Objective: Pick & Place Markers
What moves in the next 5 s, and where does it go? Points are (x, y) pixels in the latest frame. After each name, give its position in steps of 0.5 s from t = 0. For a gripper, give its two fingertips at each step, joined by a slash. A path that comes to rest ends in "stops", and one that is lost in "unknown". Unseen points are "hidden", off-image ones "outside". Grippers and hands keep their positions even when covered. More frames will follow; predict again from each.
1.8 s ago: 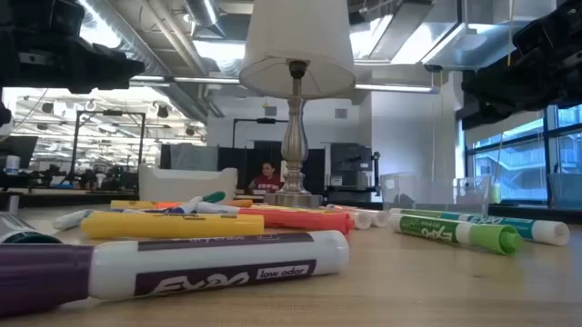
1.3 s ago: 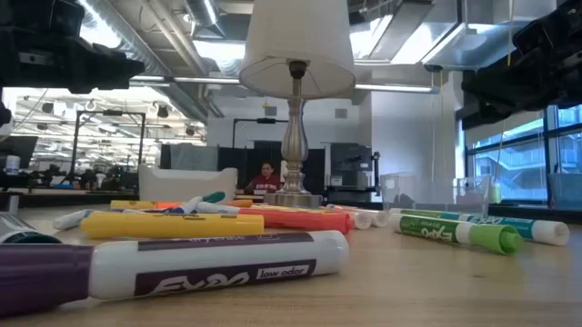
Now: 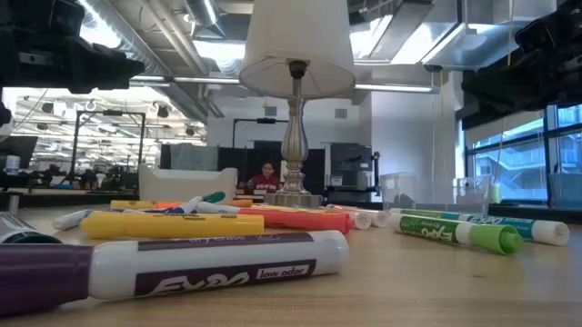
robot's left gripper: (143, 68)/(143, 68) (143, 68)/(143, 68) (143, 68)/(142, 68) (143, 47)/(142, 47) (149, 27)/(148, 27) (172, 85)/(172, 85) (187, 109)/(189, 106) (185, 152)/(188, 149) (175, 185)/(177, 186) (155, 215)/(157, 219) (153, 218)/(154, 220)
robot's right gripper: (467, 87)/(464, 89) (461, 86)/(458, 88) (451, 76)/(449, 78) (450, 65)/(449, 67) (448, 78)/(446, 86) (444, 113)/(444, 120) (437, 112)/(437, 119) (423, 118)/(425, 125) (425, 169)/(429, 172) (411, 166)/(414, 167) (407, 161)/(411, 164)

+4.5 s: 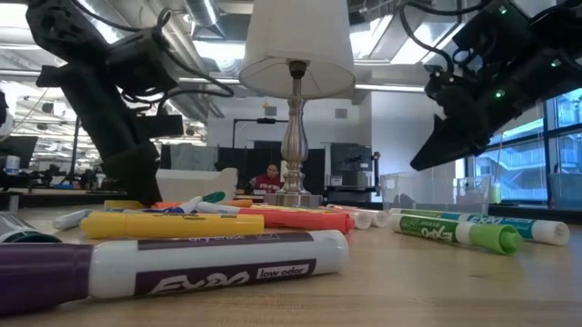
yellow highlighter: (144, 206) (144, 206) (144, 206) (152, 196) (173, 170) (179, 160) (183, 154) hidden hidden hidden hidden
light green highlighter: (438, 215) (438, 215) (438, 215) (438, 215) (438, 215) (438, 215) (438, 215) (438, 215) (438, 215) (440, 216) (442, 185)
robot's left gripper: (155, 215)/(157, 219) (153, 218)/(154, 220) (155, 218)/(155, 220) (167, 208)/(167, 210) (180, 173)/(180, 176) (185, 155)/(187, 158) (187, 157)/(191, 161) (188, 159)/(193, 163) (211, 146)/(217, 149) (210, 167)/(214, 173) (207, 178)/(211, 184)
robot's right gripper: (411, 166)/(414, 167) (407, 161)/(411, 164) (411, 165)/(414, 168) (411, 166)/(414, 168) (411, 166)/(415, 168) (409, 164)/(413, 166) (409, 164)/(413, 166) (416, 172)/(419, 175) (424, 212)/(428, 213) (442, 233)/(444, 233) (466, 214)/(465, 213)

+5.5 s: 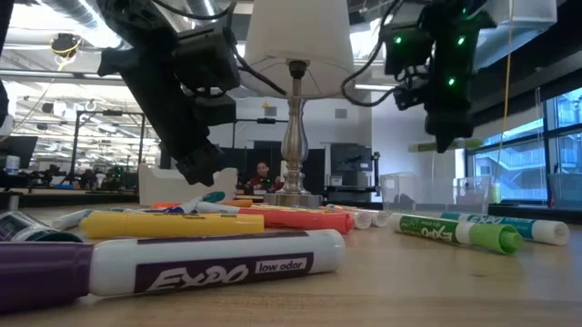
light green highlighter: (445, 145) (435, 160) (431, 176) (431, 193) (431, 207) stops
thin white marker with green cap: (200, 203) (200, 203) (200, 203) (200, 203) (201, 203) (203, 204) (205, 206) (203, 207) (201, 207) (226, 190) (311, 118)
orange highlighter: (204, 205) (204, 205) (204, 205) (204, 205) (201, 206) (190, 207) (179, 208) (173, 207) stops
robot's left gripper: (207, 178)/(212, 183) (208, 175)/(212, 181) (208, 175)/(212, 181) (206, 181)/(210, 187) (202, 191)/(206, 197) (190, 204)/(193, 209) (180, 191)/(181, 191) (198, 205)/(197, 207) (191, 222)/(191, 224) (219, 201)/(219, 201) (316, 116)/(319, 114)
robot's right gripper: (439, 152)/(439, 148) (424, 162)/(425, 159) (425, 168)/(429, 162) (413, 172)/(419, 168) (406, 185)/(411, 183) (375, 184)/(381, 186) (377, 187)/(383, 190) (375, 184)/(380, 187) (375, 185)/(380, 188) (366, 173)/(371, 179) (340, 77)/(342, 98)

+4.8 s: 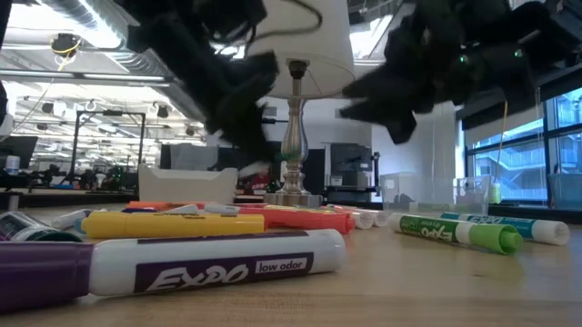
thin white marker with green cap: (266, 163) (324, 97) (336, 76) (339, 72) (343, 77) (408, 53) hidden hidden hidden hidden hidden
robot's left gripper: (278, 159)/(280, 159) (329, 96)/(331, 94) (340, 72)/(342, 70) (344, 66)/(346, 63) (343, 68)/(346, 63) (337, 89)/(343, 82) (312, 137)/(318, 134) (313, 135)/(319, 132) (311, 137)/(317, 135) (312, 139)/(316, 138) (292, 163)/(296, 163)
robot's right gripper: (340, 93)/(339, 112) (353, 57)/(353, 80) (346, 39)/(345, 60) (336, 39)/(335, 59) (331, 49)/(330, 55) (376, 65)/(376, 70) outside/(579, 69) outside outside (515, 126)/(517, 129) outside

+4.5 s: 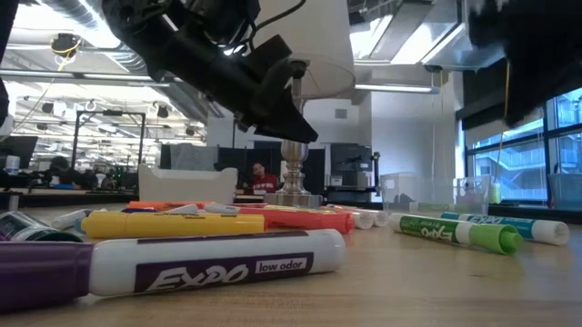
thin grey marker: hidden hidden hidden hidden hidden (548, 219) (530, 218) (503, 212) (474, 167) (442, 131) (432, 178)
teal Expo marker: (505, 227) (505, 227) (505, 227) (505, 227) (531, 228) (548, 228) (537, 228) (507, 228) (470, 227) (443, 226) (432, 226)
lime green Expo marker: (456, 233) (456, 233) (456, 233) (456, 233) (456, 233) (456, 233) (456, 233) (456, 233) (454, 233) (448, 233) (437, 233)
robot's left gripper: (312, 139)/(316, 138) (292, 163)/(296, 163) (277, 175)/(281, 177) stops
robot's right gripper: (515, 126)/(517, 129) outside outside outside outside outside (551, 208)/(520, 204) (526, 233)/(495, 226) (460, 143)/(455, 140) (444, 128)/(443, 125) (426, 145)/(427, 143)

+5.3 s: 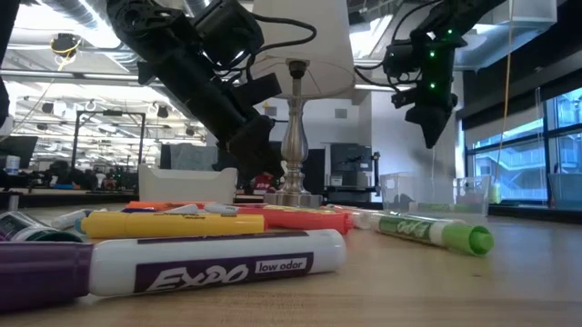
lime green Expo marker: (431, 233) (430, 233) (429, 233) (426, 232) (417, 232) (426, 232) (420, 232) (427, 232) stops
robot's left gripper: (278, 172)/(282, 174) (279, 172)/(282, 175) (278, 172)/(282, 175) (281, 169)/(285, 171) (282, 169)/(285, 172) (282, 168)/(286, 171) (284, 166)/(288, 168) (290, 160)/(293, 162) stops
robot's right gripper: (430, 148)/(432, 144) (466, 146)/(472, 142) (523, 137)/(522, 134) outside outside outside outside outside outside outside outside

